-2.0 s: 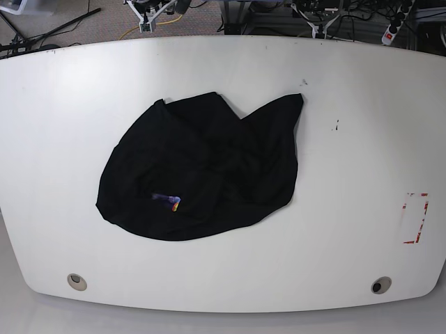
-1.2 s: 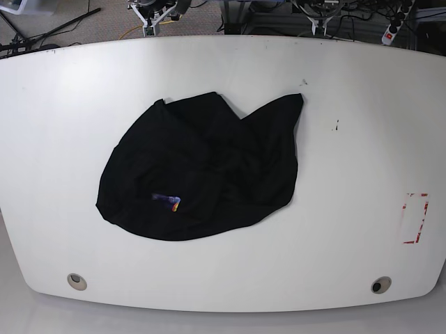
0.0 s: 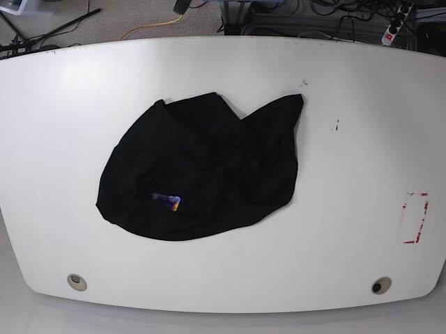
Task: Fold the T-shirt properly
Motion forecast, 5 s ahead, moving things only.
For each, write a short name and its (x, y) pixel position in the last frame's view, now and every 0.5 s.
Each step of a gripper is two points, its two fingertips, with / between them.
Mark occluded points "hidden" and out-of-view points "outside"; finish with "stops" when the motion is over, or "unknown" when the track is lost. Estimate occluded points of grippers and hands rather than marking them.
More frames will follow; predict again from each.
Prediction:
robot's left gripper: outside (380, 6)/(356, 4) (393, 28)/(368, 28) (380, 51)/(345, 50) (372, 67)/(337, 67) (366, 78)/(330, 74) (368, 82)/(331, 78) (368, 85)/(331, 82) (368, 88)/(331, 84) (348, 101)/(311, 95) (318, 114)/(283, 106)
robot's right gripper: outside outside (156, 22)/(139, 24) (159, 75)/(142, 77) (168, 133)/(143, 138) (167, 193)/(138, 199) (166, 195)/(142, 206) (151, 202)/(128, 212) (149, 207)/(125, 215) (142, 211)/(141, 212) (145, 225)/(144, 226)

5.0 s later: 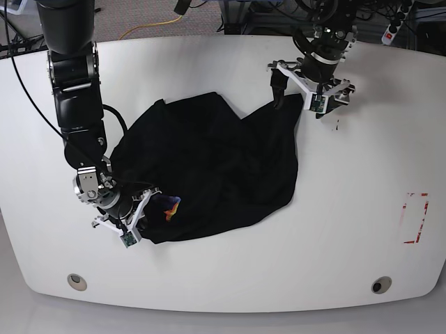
black T-shirt: (200, 169) (200, 169) (199, 172) (209, 185) (240, 244) (266, 292) (267, 277) (251, 211) (245, 176) (245, 160) (248, 148)
robot's left gripper: (318, 114)/(283, 106) (310, 113)/(277, 105) (289, 122)/(287, 122) (341, 157)/(339, 157) (407, 230)/(404, 230) outside outside (420, 185)/(419, 185) (409, 138)/(408, 138) (417, 119)/(415, 119) (417, 119)/(415, 119)
robot's right gripper: (145, 225)/(144, 226) (147, 232)/(146, 233) (146, 242)/(145, 242) (127, 278)/(125, 279) outside outside outside (96, 227)/(95, 227) (115, 156)/(114, 156) (99, 114)/(98, 114) (131, 118)/(129, 119)

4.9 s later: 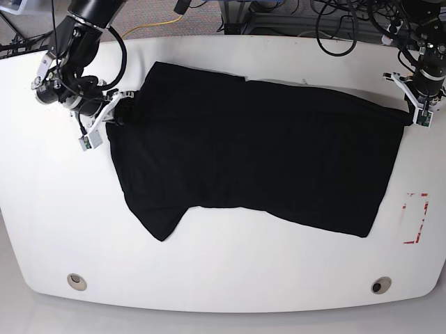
black T-shirt: (248, 148) (248, 148) (248, 148) (248, 148) (248, 148) (241, 143) (222, 129) (213, 147) (207, 170) (215, 209) (235, 268)
robot's left gripper: (417, 120)/(415, 119) (416, 120)/(415, 119) (412, 121)/(411, 120) (412, 121)/(411, 120) (412, 120)/(410, 120) (401, 119)/(399, 119) (377, 102)/(375, 102) (348, 142)/(347, 141) (347, 190)/(346, 189) (373, 250)/(371, 250) (416, 310)/(414, 309)
robot's right gripper: (126, 122)/(124, 122) (149, 112)/(131, 116) (138, 76)/(122, 77) (156, 75)/(140, 76) (168, 78)/(157, 78) (155, 74)/(155, 74) (122, 54)/(122, 55) (106, 113)/(105, 113) (91, 176)/(91, 176) (89, 251)/(88, 251) (63, 330)/(63, 331)

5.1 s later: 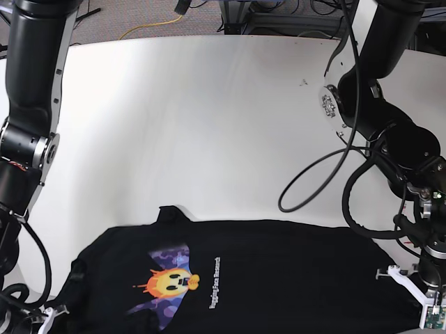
black T-shirt: (238, 280) (254, 301) (233, 269) (219, 221) (215, 186) (221, 161) (229, 139) (230, 155) (231, 164) stops
robot's left gripper: (425, 322)/(423, 322) outside (417, 301)/(415, 300) (399, 239)/(398, 238) (376, 144)/(375, 144) (382, 97)/(380, 96) (390, 82)/(389, 81) (396, 119)/(395, 118) (394, 141)/(392, 140) (391, 146)/(390, 146) (397, 166)/(369, 158)
robot's right gripper: outside outside (47, 305)/(47, 305) (67, 229)/(66, 229) (76, 158)/(75, 158) (89, 103)/(88, 103) (96, 72)/(96, 72) (99, 102)/(99, 102) (103, 132)/(103, 132) (100, 144)/(97, 144) (102, 143)/(75, 144)

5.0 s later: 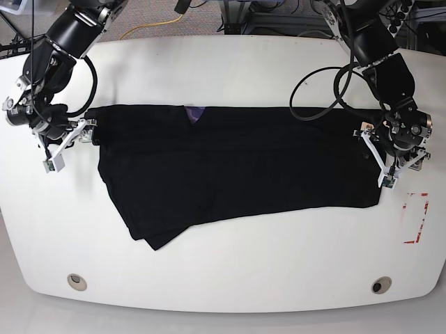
black T-shirt: (231, 166) (231, 166) (231, 166) (232, 165) (232, 154) (225, 123) (230, 110) stops
robot's left gripper: (397, 166)/(369, 158) (402, 154)/(374, 144) (399, 144)/(371, 134) (393, 132)/(377, 127) (386, 112)/(385, 112) (389, 83)/(388, 83) (407, 78)/(389, 70) (414, 101)/(392, 93) (431, 139)/(409, 134) (434, 151)/(412, 147) (431, 146)/(409, 143)
robot's right gripper: (102, 143)/(75, 144) (98, 123)/(70, 124) (106, 120)/(87, 119) (108, 121)/(102, 121) (101, 109)/(99, 109) (84, 79)/(82, 79) (90, 69)/(70, 72) (84, 94)/(56, 97) (110, 150)/(81, 157) (145, 200)/(120, 209) (161, 204)/(137, 210)

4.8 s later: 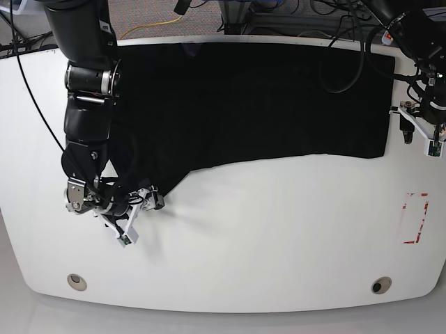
black T-shirt: (230, 109) (230, 109) (230, 109) (230, 109) (231, 110) (232, 111) (238, 116) (248, 123) (251, 124) (255, 119) (258, 112)
robot's left gripper: (433, 149)/(411, 145) (431, 146)/(409, 143) (431, 146)/(409, 143) (421, 151)/(400, 149) (413, 161)/(382, 158) (383, 159)/(355, 154) (370, 161)/(368, 161) (377, 174)/(375, 173) (395, 164)/(393, 164) (399, 163)/(397, 163) (402, 165)/(400, 165)
robot's right gripper: (159, 207)/(135, 214) (162, 196)/(139, 203) (160, 197)/(148, 200) (161, 198)/(160, 198) (161, 197)/(160, 197) (161, 197)/(160, 198) (156, 201)/(155, 201) (143, 220)/(142, 221) (127, 211)/(126, 211) (121, 186)/(120, 186) (121, 151)/(120, 151)

